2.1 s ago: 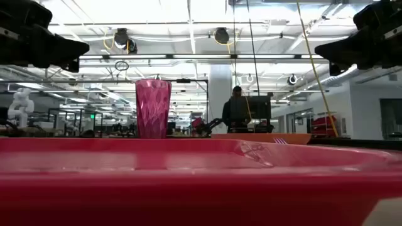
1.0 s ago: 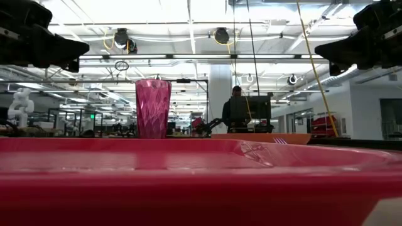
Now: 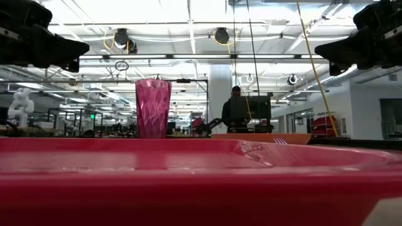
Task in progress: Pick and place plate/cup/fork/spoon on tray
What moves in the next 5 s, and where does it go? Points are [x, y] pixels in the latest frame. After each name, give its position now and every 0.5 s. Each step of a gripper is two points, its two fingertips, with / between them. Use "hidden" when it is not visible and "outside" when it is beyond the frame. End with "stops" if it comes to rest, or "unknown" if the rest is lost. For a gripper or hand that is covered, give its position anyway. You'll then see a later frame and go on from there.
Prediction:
robot's left gripper: [88, 48]/[86, 48] [88, 48]/[86, 48] [88, 48]/[86, 48] [88, 48]/[86, 48] [88, 48]/[86, 48] [88, 48]/[86, 48] [88, 48]/[86, 47] [88, 43]/[86, 42] [88, 42]/[86, 41] [92, 18]/[91, 16] [116, 1]/outside
robot's right gripper: [311, 48]/[311, 48] [311, 48]/[311, 48] [311, 49]/[311, 49] [311, 49]/[311, 49] [311, 48]/[311, 48] [312, 26]/[312, 26] outside outside [253, 9]/[253, 9] [250, 48]/[250, 48] [246, 62]/[246, 62]

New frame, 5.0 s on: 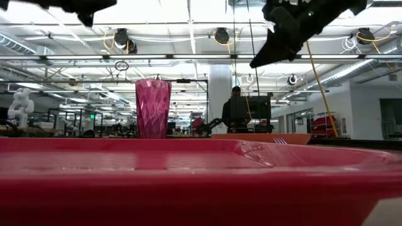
pink translucent cup: [153, 112] [153, 112] [153, 112] [153, 112] [153, 112] [162, 96] [164, 87] [164, 88] [165, 87] [166, 86] [178, 74]
robot's left gripper: [116, 1]/outside [145, 28]/[145, 27] [156, 65]/[155, 66] [155, 73]/[154, 74] [157, 82]/[156, 83] [161, 65]/[161, 65] [156, 57]/[156, 57] [158, 54]/[156, 55] [160, 51]/[159, 51] [164, 45]/[162, 45] [175, 29]/[172, 30]
robot's right gripper: [246, 62]/[246, 62] [250, 71]/[250, 71] [246, 67]/[246, 67] [247, 68]/[247, 68] [240, 58]/[240, 58] [184, 37]/[185, 38] [160, 48]/[163, 46] [168, 57]/[169, 54] [169, 58]/[168, 57] [167, 58]/[166, 56] [171, 64]/[171, 64]

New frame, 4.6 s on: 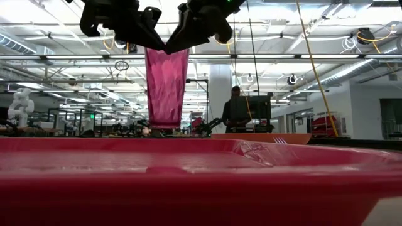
pink translucent cup: [166, 86] [180, 71] [194, 56] [196, 35] [202, 55] [209, 77] [213, 89] [215, 97] stops
robot's left gripper: [164, 44]/[163, 44] [176, 29]/[173, 30] [152, 17]/[151, 15] [134, 28]/[133, 23] [127, 22]/[124, 16] [125, 24]/[122, 18] [126, 21]/[124, 15] [126, 21]/[124, 15] [126, 21]/[123, 15] [127, 20]/[123, 15] [134, 31]/[131, 28]
robot's right gripper: [167, 59]/[167, 58] [173, 64]/[173, 64] [197, 27]/[197, 27] outside [194, 6]/[194, 6] [199, 38]/[199, 38] [205, 60]/[206, 61] [199, 55]/[201, 58] outside/[209, 6] [247, 45]/[249, 44] [266, 112]/[265, 110]

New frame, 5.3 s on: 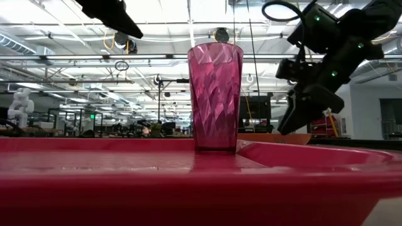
pink translucent cup: [215, 97] [215, 97] [215, 97] [215, 97] [215, 97] [215, 97] [215, 97] [215, 97] [215, 97] [208, 95] [209, 96]
orange plate: [261, 139] [261, 139] [277, 126] [262, 74] [237, 32] [190, 6] [175, 0] [175, 0] [163, 0] [147, 0] [124, 0]
robot's left gripper: [142, 35]/[140, 33] [145, 37]/[143, 34] [145, 37]/[143, 34] [151, 20]/[148, 15] outside outside outside outside outside outside outside
robot's right gripper: [275, 127]/[274, 124] [286, 141]/[284, 137] [268, 116]/[268, 116] [248, 56]/[248, 56] [242, 3]/[242, 3] outside outside outside outside outside outside

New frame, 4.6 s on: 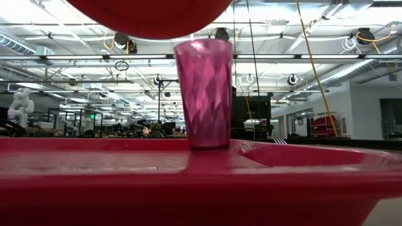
orange plate: [143, 0] [119, 0] [96, 2] [73, 18] [59, 61] [50, 78] [55, 130] [57, 141] stops
robot's left gripper: outside outside outside outside outside outside outside outside [41, 57]/[19, 58] outside outside

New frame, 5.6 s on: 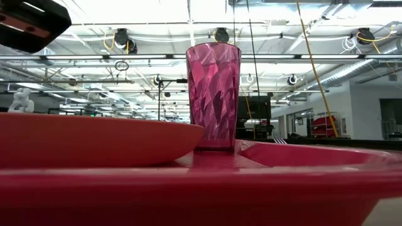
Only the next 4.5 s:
fork with red handle: [336, 157] [336, 157] [336, 157] [336, 157] [336, 157] [338, 155] [341, 142] [335, 94] [299, 40] [255, 0]
robot's right gripper: outside outside outside [315, 91]/[316, 88] [316, 155]/[324, 148] [315, 157]/[320, 152] [318, 150]/[318, 150] [301, 89]/[301, 89] [267, 30]/[267, 30] outside

